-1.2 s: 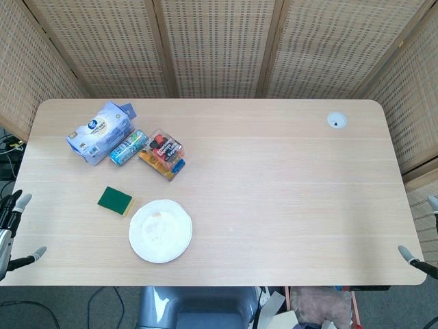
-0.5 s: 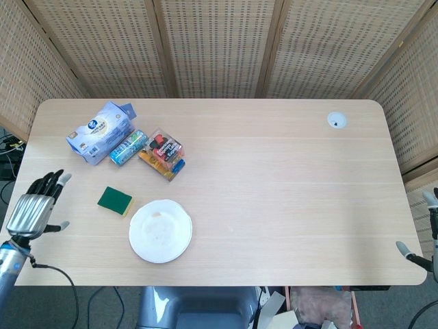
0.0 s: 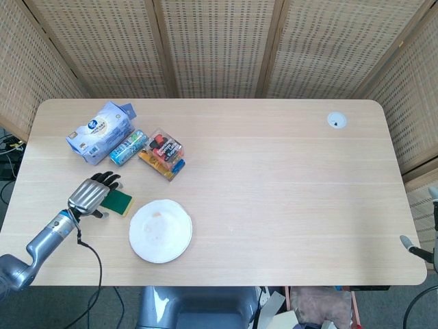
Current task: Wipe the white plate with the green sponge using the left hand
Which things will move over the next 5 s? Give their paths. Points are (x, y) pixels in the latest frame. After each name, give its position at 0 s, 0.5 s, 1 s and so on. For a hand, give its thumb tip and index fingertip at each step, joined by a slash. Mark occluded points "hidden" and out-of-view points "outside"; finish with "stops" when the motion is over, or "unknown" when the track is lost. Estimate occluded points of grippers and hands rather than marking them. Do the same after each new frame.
green and yellow sponge: (116, 202) (116, 202) (122, 200) (138, 208) (154, 217) (157, 217) (159, 218) (163, 216) stops
left robot hand: (107, 215)/(121, 185) (114, 216)/(131, 188) (118, 211)/(133, 187) (135, 219)/(147, 196) (151, 228)/(161, 205) (155, 227)/(164, 205) (157, 229)/(167, 207) (161, 226)/(170, 204) (162, 228)/(170, 205) (162, 226)/(170, 204) (165, 227)/(174, 205)

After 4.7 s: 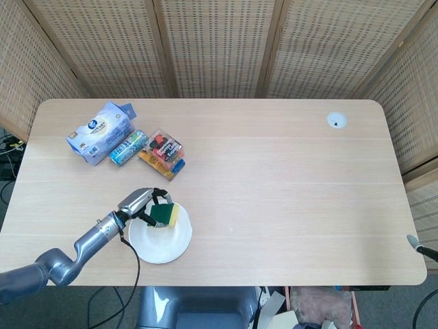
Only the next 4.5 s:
green and yellow sponge: (164, 215) (167, 219) (168, 214) (170, 213) (171, 219) (171, 216) (169, 213) (131, 195) (111, 195) (109, 197)
left robot hand: (162, 225)/(171, 203) (168, 229)/(175, 207) (168, 225)/(175, 202) (170, 223)/(178, 202) (173, 228)/(179, 207) (172, 226)/(179, 204) (171, 224)/(178, 202) (134, 206)/(139, 183) (110, 206)/(114, 171) (99, 204)/(92, 159)

